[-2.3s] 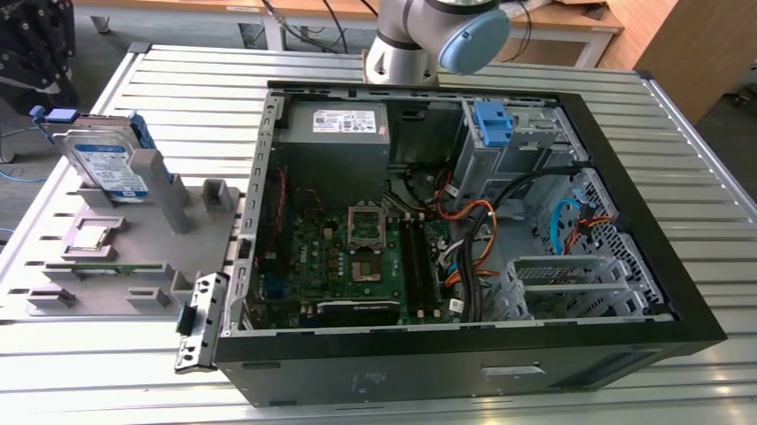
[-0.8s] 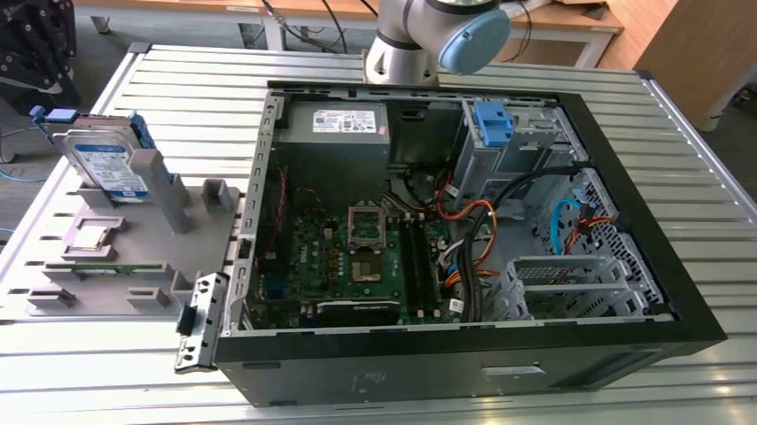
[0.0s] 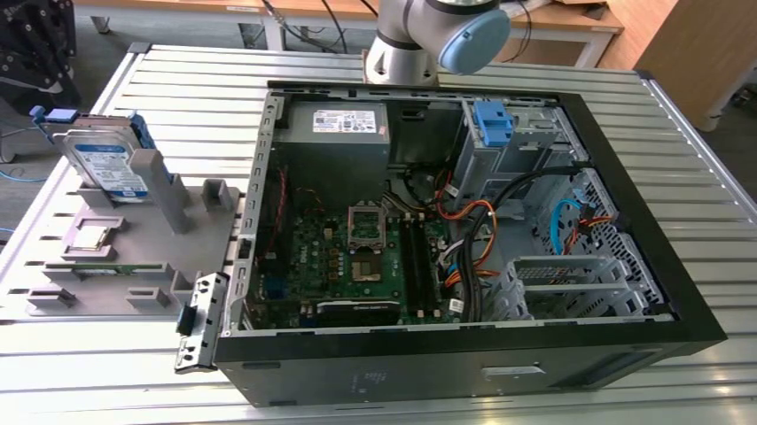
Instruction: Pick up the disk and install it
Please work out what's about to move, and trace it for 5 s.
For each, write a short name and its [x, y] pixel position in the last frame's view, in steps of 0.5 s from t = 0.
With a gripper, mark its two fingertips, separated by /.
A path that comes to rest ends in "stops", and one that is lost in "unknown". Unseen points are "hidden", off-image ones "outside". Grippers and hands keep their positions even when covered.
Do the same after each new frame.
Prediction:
gripper: [70, 106]/[70, 106] [69, 108]/[69, 108] [70, 110]/[70, 110] [76, 111]/[75, 111] [78, 112]/[78, 113] [78, 113]/[78, 113] [80, 114]/[80, 114] stops

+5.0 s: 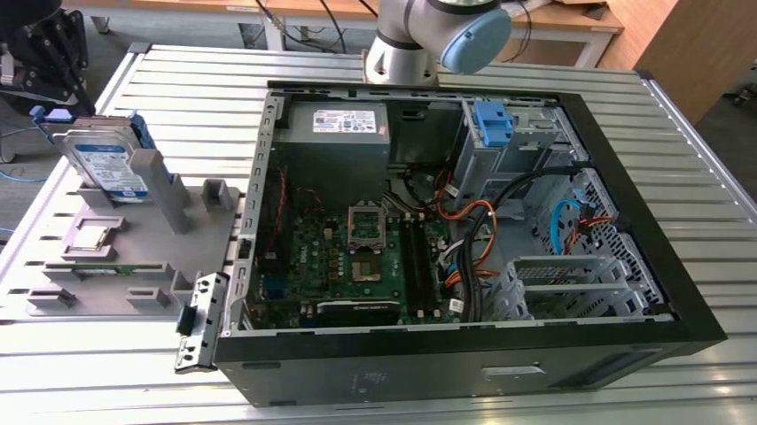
gripper: [84, 116]/[83, 117] [86, 113]/[81, 121] [89, 107]/[78, 126] [91, 98]/[72, 131] [93, 98]/[72, 135] [97, 105]/[76, 141] [100, 110]/[80, 146] [103, 115]/[83, 151] stops

